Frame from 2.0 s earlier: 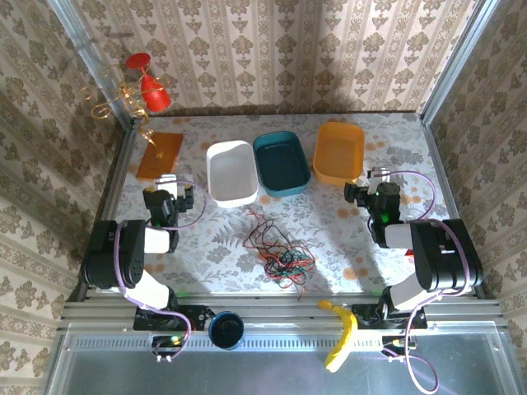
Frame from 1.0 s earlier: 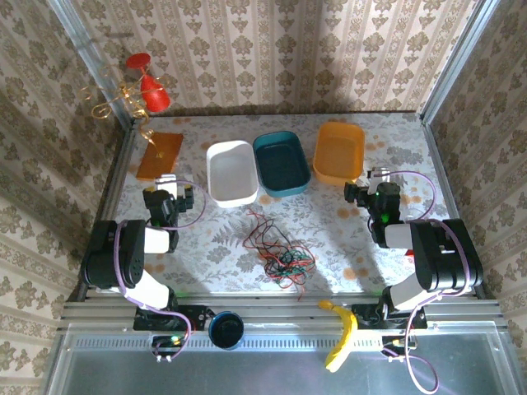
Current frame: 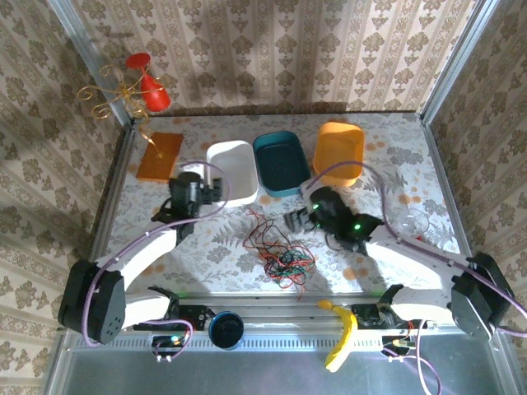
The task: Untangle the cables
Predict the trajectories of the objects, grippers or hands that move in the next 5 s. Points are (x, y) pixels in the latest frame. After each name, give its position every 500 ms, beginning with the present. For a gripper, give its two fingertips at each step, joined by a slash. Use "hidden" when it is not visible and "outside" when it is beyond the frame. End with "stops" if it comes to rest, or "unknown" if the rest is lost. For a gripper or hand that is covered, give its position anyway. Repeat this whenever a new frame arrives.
black cable: (274, 240) (274, 240) (274, 240) (275, 240) (275, 236) (265, 202) (256, 168) (237, 151) (226, 155) (229, 172) (228, 178)
black cable: (286, 260) (286, 260) (286, 260) (288, 259) (290, 258) (294, 258) (298, 258) stops
black cable: (288, 261) (288, 261) (288, 261) (290, 260) (292, 259) (296, 258) (300, 258) stops
green cable: (291, 264) (291, 264) (292, 266) (295, 264) (298, 263) (300, 263) (303, 263) stops
robot's left gripper: (182, 178)/(213, 178) (234, 216)/(261, 225) (248, 228)/(269, 237) (264, 230)/(269, 232) (270, 226)/(270, 226) (275, 201)/(275, 201) (260, 162)/(260, 162) (214, 128)/(214, 128) (204, 121)/(204, 121) (213, 152)/(214, 152) (222, 172)/(222, 172)
robot's right gripper: (290, 213)/(315, 202) (266, 257)/(280, 237) (276, 253)/(283, 244) (287, 242)/(287, 241) (295, 237)/(296, 237) (289, 243)/(306, 233) (283, 255)/(299, 243) (295, 250)/(312, 239) (295, 237)/(313, 227) (300, 235)/(319, 225) (302, 237)/(322, 227)

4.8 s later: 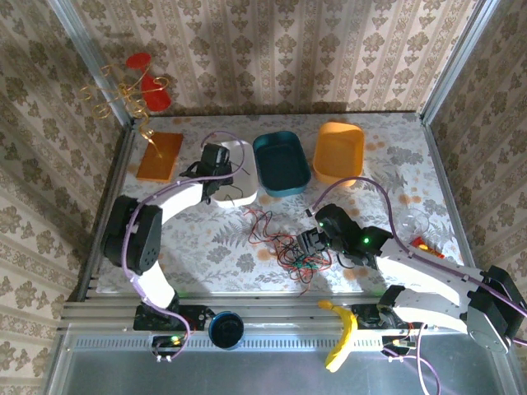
black cable: (272, 233) (272, 233) (272, 233) (272, 233) (272, 233) (272, 233) (270, 216) (254, 194) (239, 173) (223, 151) (228, 171)
robot's left gripper: (220, 171)/(220, 171) (222, 159)/(222, 159) (204, 131)/(229, 131) (259, 193)/(278, 202) (263, 211)/(278, 219) (271, 222)/(271, 222) (269, 188)/(269, 188) (253, 154)/(254, 154) (219, 111)/(219, 111) (209, 108)/(209, 108) (226, 159)/(226, 159)
robot's right gripper: (302, 237)/(321, 227) (305, 238)/(324, 228) (304, 238)/(324, 228) (302, 229)/(322, 220) (310, 227)/(330, 221) (296, 251)/(313, 239) (290, 256)/(307, 243) (294, 250)/(312, 241) (297, 247)/(316, 239) (300, 234)/(320, 227) (304, 234)/(324, 226)

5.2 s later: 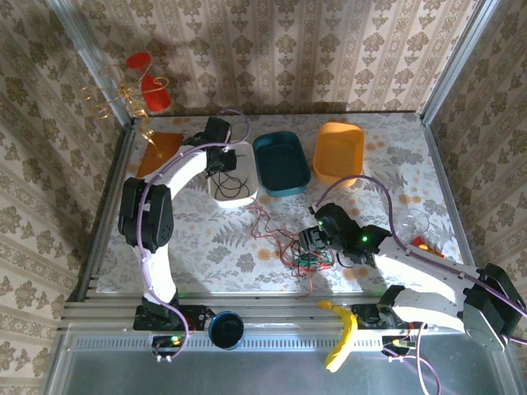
black cable: (305, 258) (305, 258) (305, 258) (305, 258) (305, 257) (305, 256) (305, 254) (304, 246) (300, 216) (297, 184) (279, 138)
black cable: (306, 258) (306, 258) (306, 258) (306, 258) (306, 258) (306, 257) (306, 255) (306, 251) (305, 241) stops
green cable: (310, 261) (310, 261) (310, 261) (310, 261) (310, 260) (310, 260) (310, 260) (310, 257) (307, 247) stops
robot's left gripper: (226, 165)/(228, 165) (243, 147)/(264, 153) (273, 206)/(286, 219) (277, 216)/(289, 228) (286, 224)/(296, 238) (290, 237)/(295, 247) (293, 241)/(294, 244) (294, 241)/(294, 241) (296, 195)/(296, 195) (290, 151)/(290, 151) (270, 109)/(270, 109)
robot's right gripper: (304, 234)/(324, 227) (305, 235)/(326, 228) (303, 241)/(322, 233) (307, 246)/(314, 243) (313, 242)/(320, 240) (323, 237)/(331, 236) (323, 237)/(332, 236) (323, 237)/(332, 235) (307, 244)/(325, 237) (304, 235)/(323, 229) (311, 233)/(330, 229)

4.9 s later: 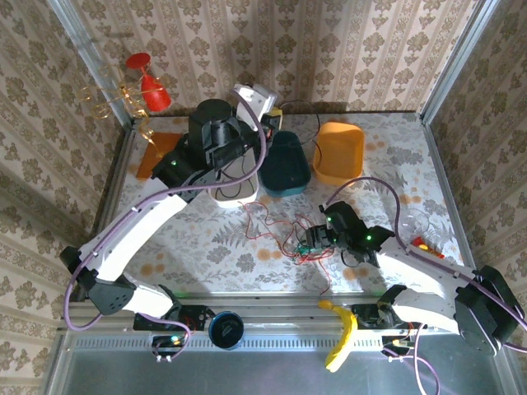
black cable: (288, 136) (255, 143) (232, 154) (229, 167) stops
black cable: (303, 244) (303, 244) (303, 244) (303, 244) (303, 244) (303, 244) (304, 242) (305, 238) (307, 234) (311, 212) (317, 202)
red cable: (288, 239) (288, 239) (288, 239) (288, 239) (288, 239) (288, 239) (289, 239) (290, 239) (291, 238) (288, 229) (288, 221)
green cable: (308, 248) (308, 248) (308, 248) (308, 248) (308, 248) (308, 248) (308, 247) (309, 245) (310, 242) (312, 228) (314, 217)
robot's left gripper: (279, 113)/(279, 113) (236, 112)/(237, 112) (220, 146)/(220, 146) (222, 149)/(243, 151) (290, 196)/(303, 209) (306, 209)/(313, 220) (299, 228)/(305, 237) (300, 226)/(304, 233) (306, 233)/(307, 233) (311, 191)/(311, 191) (312, 185)/(312, 185)
robot's right gripper: (311, 233)/(330, 229) (311, 233)/(330, 228) (312, 234)/(331, 230) (313, 236)/(333, 231) (322, 228)/(342, 227) (325, 229)/(345, 228) (326, 229)/(346, 228) (326, 229)/(345, 228) (326, 230)/(346, 229) (315, 239)/(334, 235) (318, 224)/(338, 222)

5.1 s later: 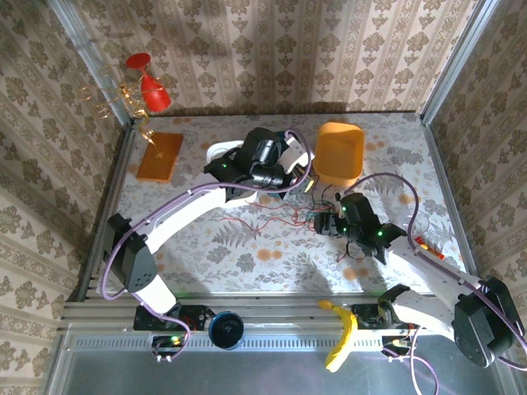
black cable: (318, 202) (313, 202) (302, 174) (273, 149) (257, 153) (242, 156) (242, 153) (236, 132) (231, 153) (229, 167) (234, 174)
red cable: (288, 220) (287, 219) (292, 225) (296, 227) stops
robot's left gripper: (311, 182)/(311, 183) (315, 181)/(315, 181) (286, 139)/(287, 139) (242, 100)/(242, 100) (204, 66)/(205, 66) (219, 112)/(220, 112) (222, 118)/(222, 118) (222, 79)/(222, 79) (211, 115)/(211, 115) (227, 149)/(228, 149) (236, 158)/(252, 159)
robot's right gripper: (318, 220)/(338, 220) (319, 220)/(335, 223) (328, 224)/(337, 227) (333, 225)/(342, 228) (335, 226)/(344, 230) (329, 213)/(344, 218) stops

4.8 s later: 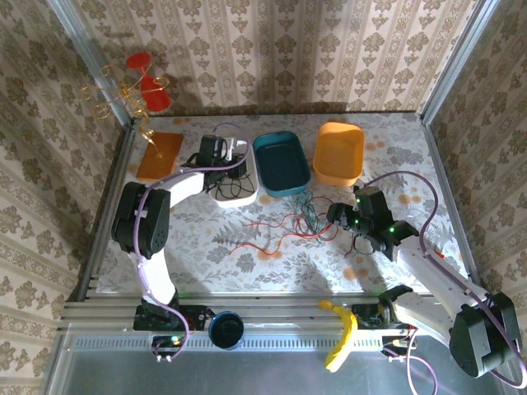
red cable: (296, 230) (296, 230) (296, 230) (296, 230) (290, 225) (290, 228) (291, 226) (292, 225) (294, 223) (300, 220) (307, 220)
green cable: (309, 215) (309, 215) (309, 215) (308, 213) (301, 202) (300, 206) (299, 205) (296, 201) (293, 196) (293, 209) (293, 229)
robot's left gripper: (238, 166)/(244, 165) (260, 146)/(280, 155) (310, 204)/(321, 219) (325, 221)/(326, 223) (305, 198)/(306, 198) (307, 198)/(308, 198) (306, 197)/(306, 197) (306, 198)/(306, 198) (302, 189)/(302, 189) (272, 166)/(272, 166) (286, 180)/(286, 180)
robot's right gripper: (331, 211)/(346, 216) (331, 211)/(347, 216) (330, 212)/(346, 215) (348, 209)/(363, 217) (322, 218)/(337, 225) (307, 210)/(321, 216) (310, 194)/(322, 202) (302, 203)/(313, 212) (309, 218)/(310, 219) (326, 220)/(326, 221) (316, 213)/(327, 218)

